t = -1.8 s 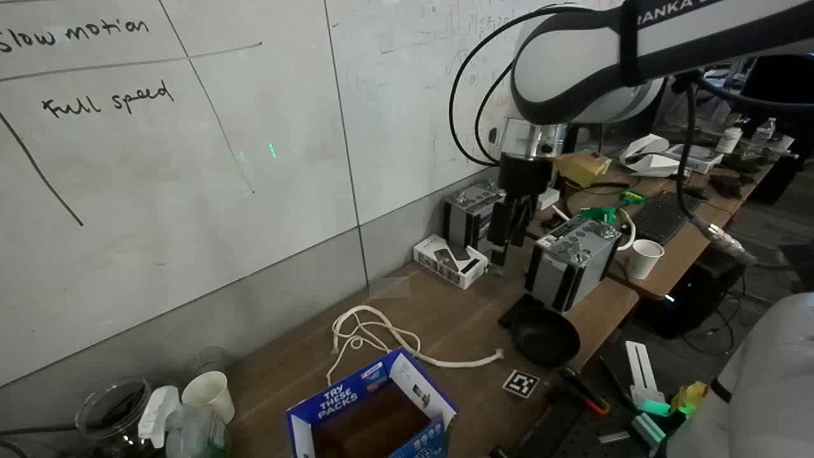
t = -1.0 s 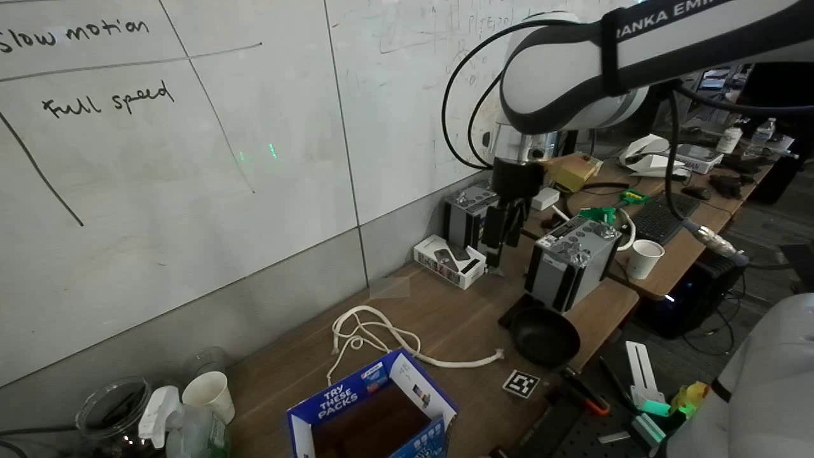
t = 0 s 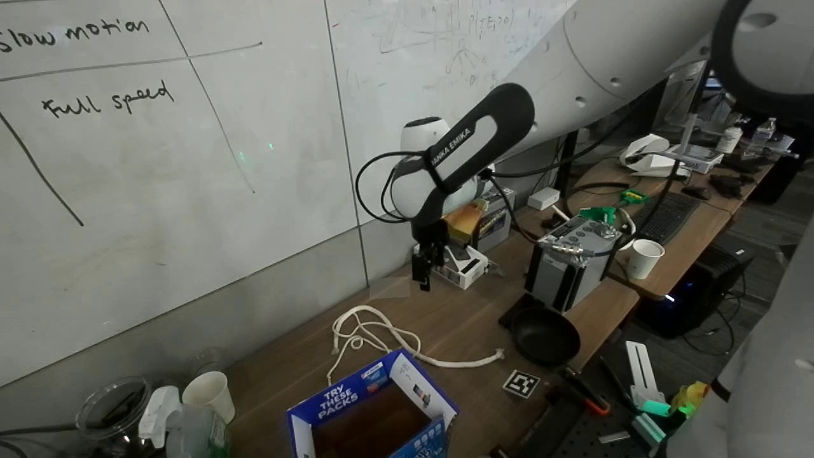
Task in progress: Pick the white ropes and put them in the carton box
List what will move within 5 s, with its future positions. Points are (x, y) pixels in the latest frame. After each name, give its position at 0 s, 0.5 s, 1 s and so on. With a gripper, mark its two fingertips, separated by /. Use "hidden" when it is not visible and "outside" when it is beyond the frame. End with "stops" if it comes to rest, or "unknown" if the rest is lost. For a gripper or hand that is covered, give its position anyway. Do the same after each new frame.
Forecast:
thin white rope: (366, 340) (366, 340) (366, 340) (366, 340) (366, 340) (366, 340) (366, 340) (366, 339) (368, 337) (373, 331) (379, 321)
gripper: (439, 265)/(426, 289) (413, 287)/(405, 312) (396, 311)/(391, 337) (388, 320)/(381, 346) (387, 326)/(380, 352) (392, 331)/(386, 357) (392, 331)/(386, 355) (388, 336)/(385, 346) (392, 335)/(392, 336) (393, 315)/(392, 317) (395, 296)/(395, 298)

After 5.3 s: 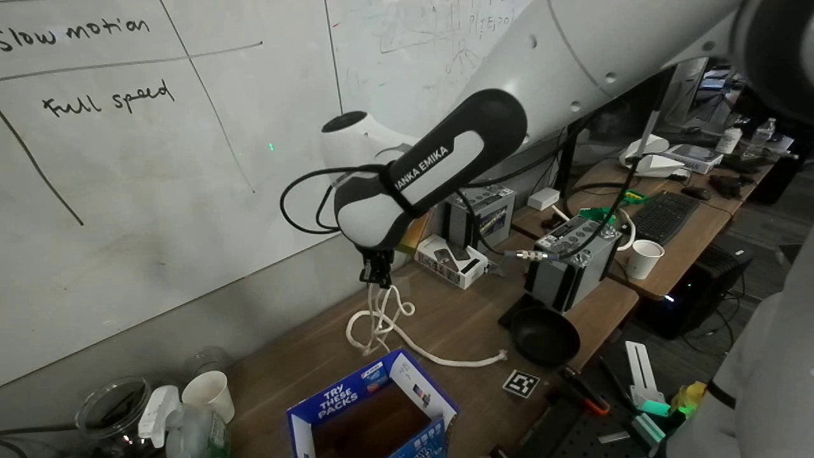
thin white rope: (382, 313) (370, 290) (351, 263) (366, 285) (387, 315) (405, 344) (387, 368) (377, 381) (377, 384) (378, 422) (381, 439)
gripper: (387, 283)/(386, 285) (368, 244)/(367, 246) (344, 187)/(342, 189) (360, 208)/(359, 210) (381, 251)/(379, 253) (398, 280)/(397, 282) (385, 312)/(384, 314) (370, 332)/(370, 334) (370, 330)/(370, 332) (369, 326)/(370, 330) (367, 301)/(371, 322)

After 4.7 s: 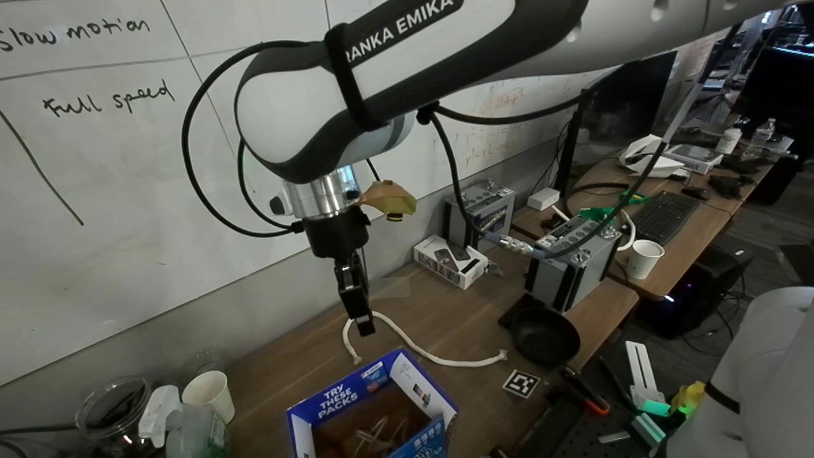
gripper: (368, 319)/(370, 331) (370, 283)/(374, 308) (379, 244)/(377, 271) (382, 257)/(369, 284) (407, 287)/(394, 314) (420, 292)/(405, 317) (429, 308)/(411, 331) (424, 333)/(404, 356) (420, 327)/(399, 348) (423, 328)/(402, 347) (427, 334)/(406, 353)

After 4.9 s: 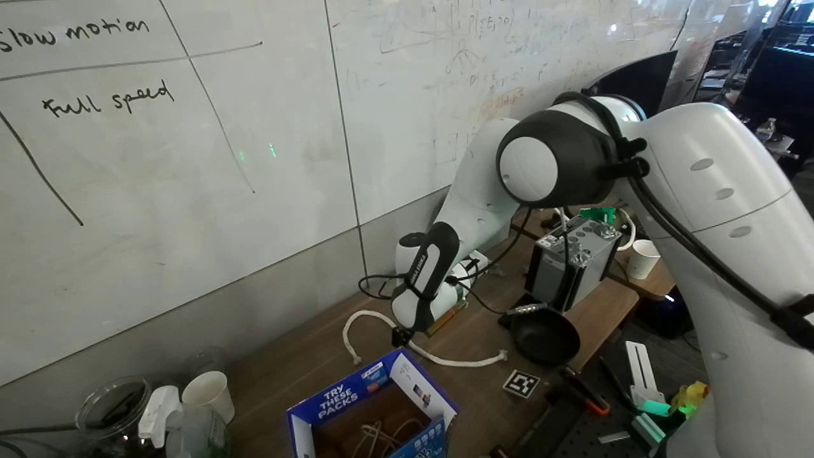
thick white rope: (412, 342) (412, 342) (412, 342) (412, 342) (412, 339) (402, 317) (386, 289) (377, 282) (376, 300) (376, 317) (374, 337)
gripper: (426, 333)/(405, 352) (428, 336)/(407, 355) (426, 340)/(411, 354) (421, 348)/(418, 350) (420, 342)/(417, 345) (407, 298)/(405, 300) (383, 253)/(380, 255) (374, 226)/(370, 229) (397, 221)/(394, 227) (385, 238)/(384, 246) (381, 278)/(380, 285)

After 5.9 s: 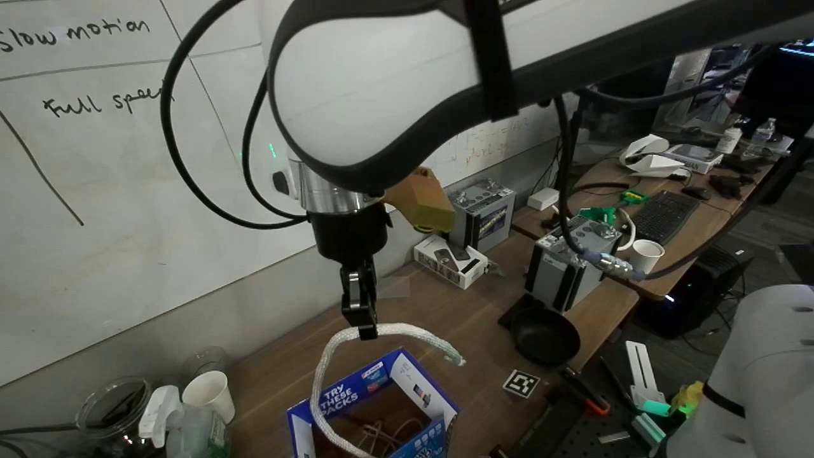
thick white rope: (370, 378) (359, 403) (350, 416) (348, 416) (346, 416) (363, 442) (369, 450) stops
gripper: (370, 327)/(370, 333) (357, 361)/(357, 367) (340, 379)/(340, 385) (328, 384)/(328, 390) (329, 382)/(329, 387) (331, 375)/(330, 387) (333, 356)/(330, 386) (341, 346)/(336, 377) (367, 308)/(355, 344) (417, 245)/(394, 278) (497, 189)/(467, 217)

